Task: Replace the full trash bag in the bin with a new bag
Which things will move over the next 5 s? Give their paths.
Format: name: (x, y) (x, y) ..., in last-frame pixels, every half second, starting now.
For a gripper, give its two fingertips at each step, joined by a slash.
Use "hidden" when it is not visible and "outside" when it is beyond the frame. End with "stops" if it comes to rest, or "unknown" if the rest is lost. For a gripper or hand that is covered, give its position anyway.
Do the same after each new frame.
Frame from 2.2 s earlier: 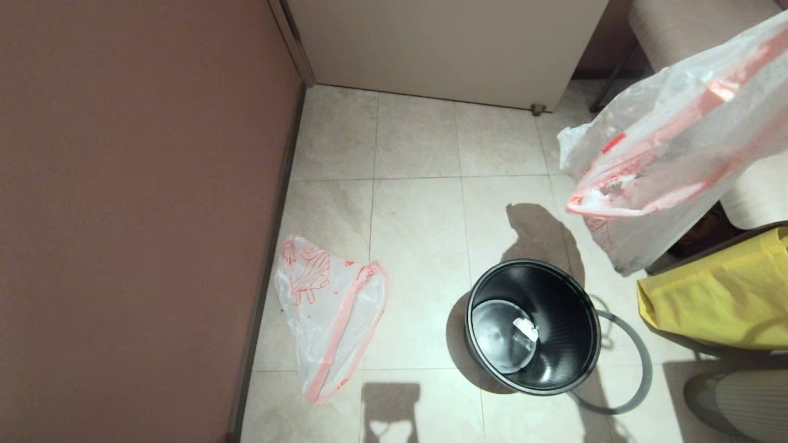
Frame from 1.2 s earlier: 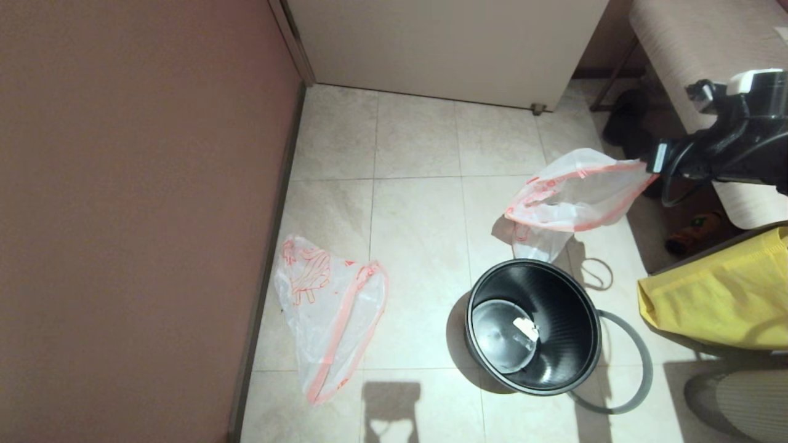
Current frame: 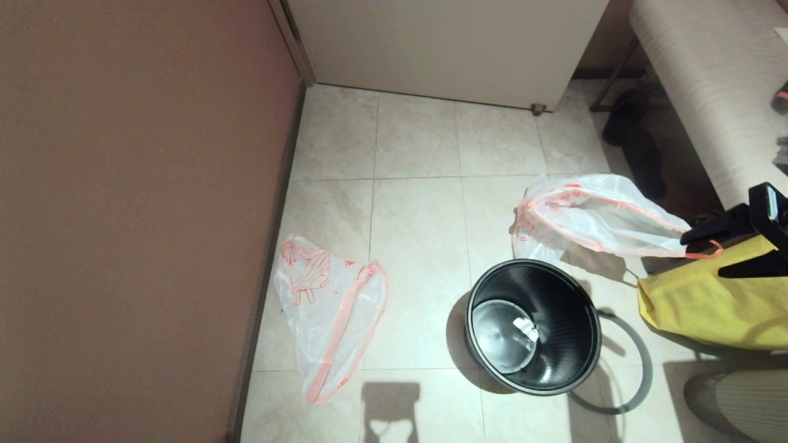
black round trash bin: (532, 326) (532, 326) (532, 326) (527, 325) (513, 321) (500, 318) (493, 317) stops
robot's right gripper: (683, 239)/(722, 267) (746, 330)/(747, 331) (684, 305)/(686, 306) (636, 318)/(637, 318) (611, 343)/(612, 343) (570, 336)/(571, 336) (573, 341)/(574, 341) (624, 339)/(625, 339) (771, 304)/(773, 304) outside outside

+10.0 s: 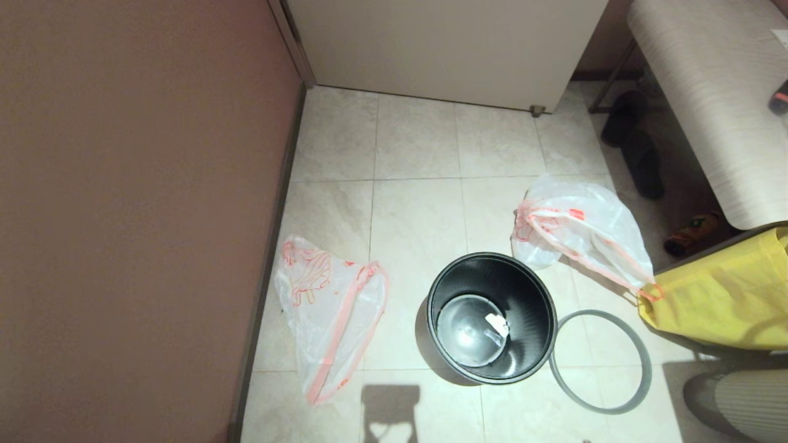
empty white drawstring trash bag: (330, 313) (330, 313) (330, 313) (330, 313) (330, 313) (330, 313) (328, 312) (327, 312) (324, 314) (302, 299) (273, 278)
robot's left gripper: outside (110, 335)/(112, 336) (258, 275)/(259, 276) (314, 288)/(315, 289) (322, 298)/(338, 303) (324, 303)/(353, 314) (321, 288)/(348, 300) (330, 297)/(330, 297) (316, 293)/(317, 293) (286, 255)/(287, 255) (239, 203)/(240, 204)

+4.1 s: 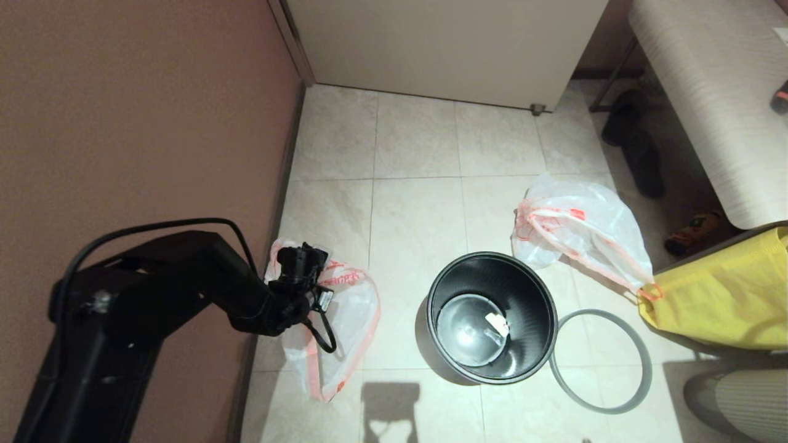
empty white drawstring trash bag: (323, 315) (294, 294) (265, 273) (240, 246) (250, 229) (336, 263) (414, 275) (440, 263) (457, 292) (466, 325) (469, 284)
robot's left gripper: (310, 288)/(310, 289) (275, 239)/(276, 239) (221, 199)/(222, 200) (148, 108)/(150, 108) (225, 118)/(227, 118) (300, 124)/(301, 123) (383, 135)/(384, 134) (440, 170)/(440, 169) (466, 225)/(467, 223) (461, 242)/(462, 241) (496, 189)/(497, 188)

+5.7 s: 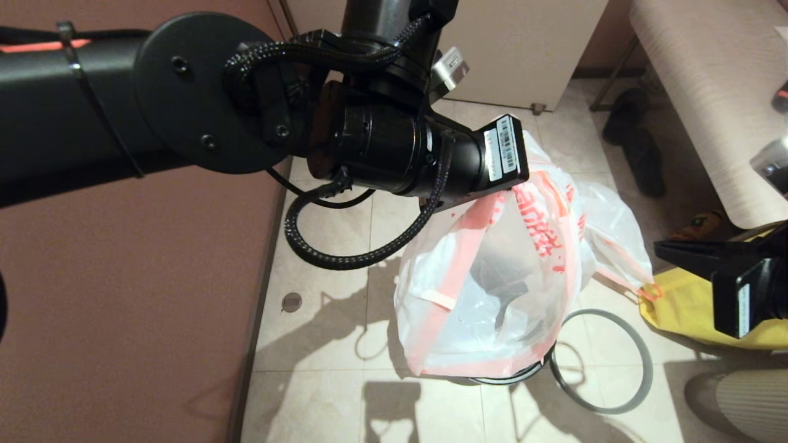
empty white drawstring trash bag: (494, 265) (498, 267) (492, 249) (491, 233) (499, 233) (511, 285) (521, 320) (507, 316) (465, 296) (454, 289) (455, 311)
robot's left gripper: (514, 188)/(516, 187) (515, 168)/(516, 167) (511, 147)/(513, 146) (512, 126)/(513, 125) (508, 123)/(510, 122) (499, 167)/(500, 166) (456, 210)/(500, 194) (347, 221)/(397, 196) (318, 258)/(364, 234) (309, 275)/(353, 250) (308, 273)/(352, 248)
robot's right gripper: (656, 242)/(657, 242) (579, 244)/(605, 224) (554, 247)/(599, 211) (535, 229)/(586, 190) (556, 206)/(563, 200) (583, 237)/(584, 237) (597, 259)/(598, 259) (583, 242)/(583, 243) (519, 222)/(519, 224) (481, 212)/(482, 214) (506, 251)/(506, 253)

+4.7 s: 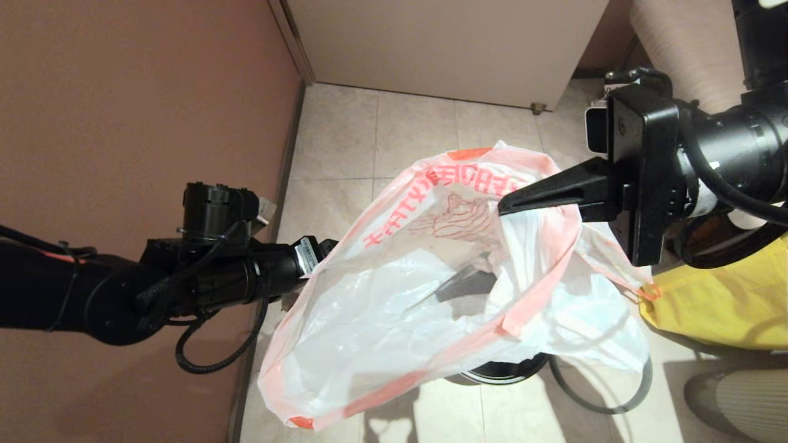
empty white drawstring trash bag: (449, 285) (459, 332) (452, 359) (451, 335) (449, 310) (441, 266) (433, 221) (461, 262) (486, 298) (489, 303) (496, 310)
robot's left gripper: (309, 277)/(353, 252) (306, 274)/(349, 249) (306, 273)/(349, 248) (307, 275)/(352, 252) (303, 253)/(352, 230) (291, 231)/(342, 206) (288, 222)/(341, 196) (298, 229)/(351, 204) (321, 223)/(373, 200) (386, 164)/(434, 136) (470, 215)/(498, 210)
robot's right gripper: (495, 204)/(495, 206) (504, 284)/(504, 285) (527, 322)/(525, 323) (505, 308)/(505, 307) (496, 276)/(496, 275) (472, 213)/(472, 212) (494, 222)/(494, 221) (511, 315)/(512, 314) (537, 348)/(537, 348) (544, 371)/(544, 371) (551, 406)/(551, 406)

